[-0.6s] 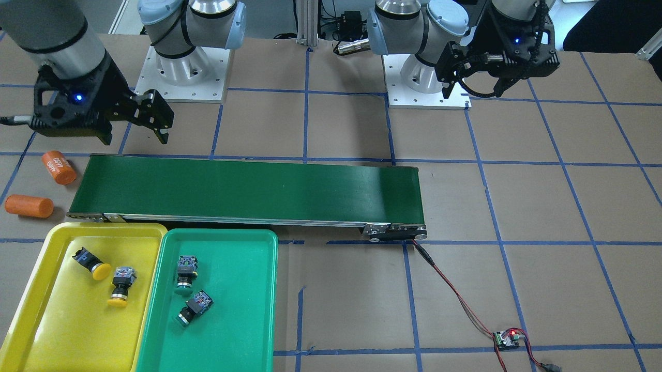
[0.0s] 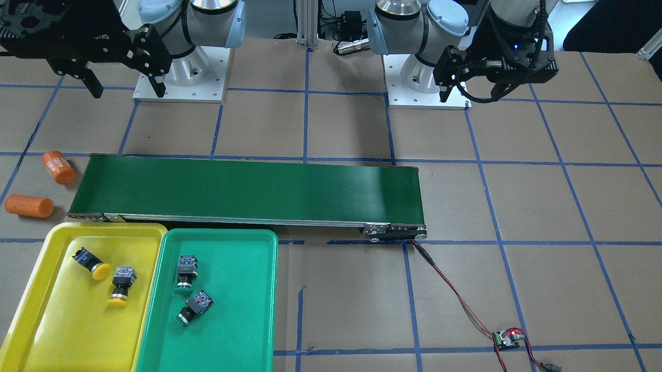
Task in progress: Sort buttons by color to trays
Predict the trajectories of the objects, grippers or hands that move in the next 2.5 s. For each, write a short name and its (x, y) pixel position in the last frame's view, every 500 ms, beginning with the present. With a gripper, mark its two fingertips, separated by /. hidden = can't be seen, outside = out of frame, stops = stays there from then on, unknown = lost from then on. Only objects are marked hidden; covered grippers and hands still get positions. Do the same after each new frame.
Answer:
robot's right gripper: (161, 96)/(103, 97) (171, 104)/(116, 109) (169, 122)/(113, 125) (180, 129)/(123, 133) stops

